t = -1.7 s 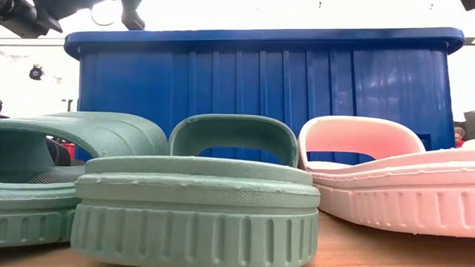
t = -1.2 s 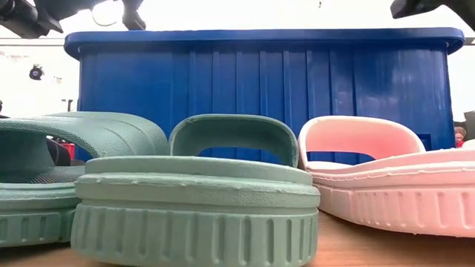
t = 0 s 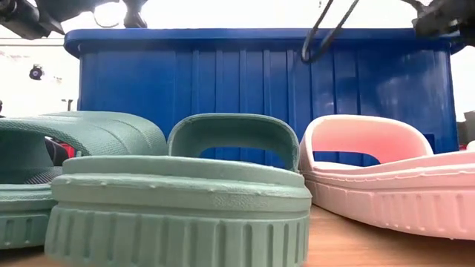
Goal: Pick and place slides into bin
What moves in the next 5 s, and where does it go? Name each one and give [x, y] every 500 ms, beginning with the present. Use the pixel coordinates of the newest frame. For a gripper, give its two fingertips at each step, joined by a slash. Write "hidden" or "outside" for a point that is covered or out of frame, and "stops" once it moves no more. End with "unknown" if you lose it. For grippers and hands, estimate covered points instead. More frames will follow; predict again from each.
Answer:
black slide sandal: hidden hidden hidden hidden [448, 148] [442, 135] [439, 109] [440, 69] [430, 39] hidden hidden

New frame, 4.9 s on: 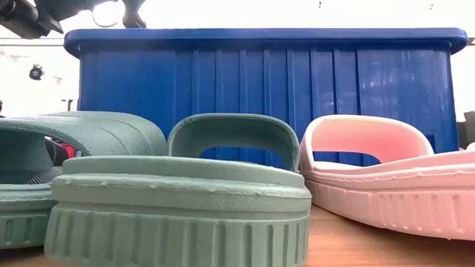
black slide sandal: hidden hidden hidden hidden hidden [297, 15] [311, 19] hidden hidden hidden hidden
right gripper: outside outside outside outside outside outside outside outside [303, 65]/[313, 67] [307, 73]/[317, 75] [313, 87]/[324, 89]

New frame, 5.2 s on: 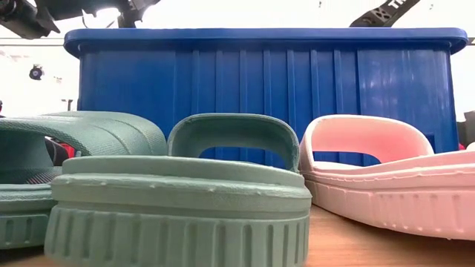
right gripper: [315, 93]/[327, 95] [317, 96]/[332, 99] [319, 99]/[337, 103] [312, 96]/[338, 100] [307, 88]/[333, 91] [302, 73]/[329, 77] [297, 56]/[324, 60] outside outside outside outside

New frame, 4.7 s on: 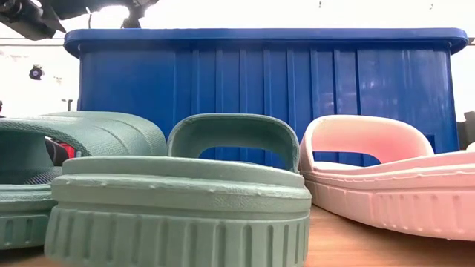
left gripper: outside outside outside outside outside outside outside [176, 1]/[172, 1] [181, 6]/[177, 5] [185, 10]/[181, 9] [186, 11]/[182, 10]

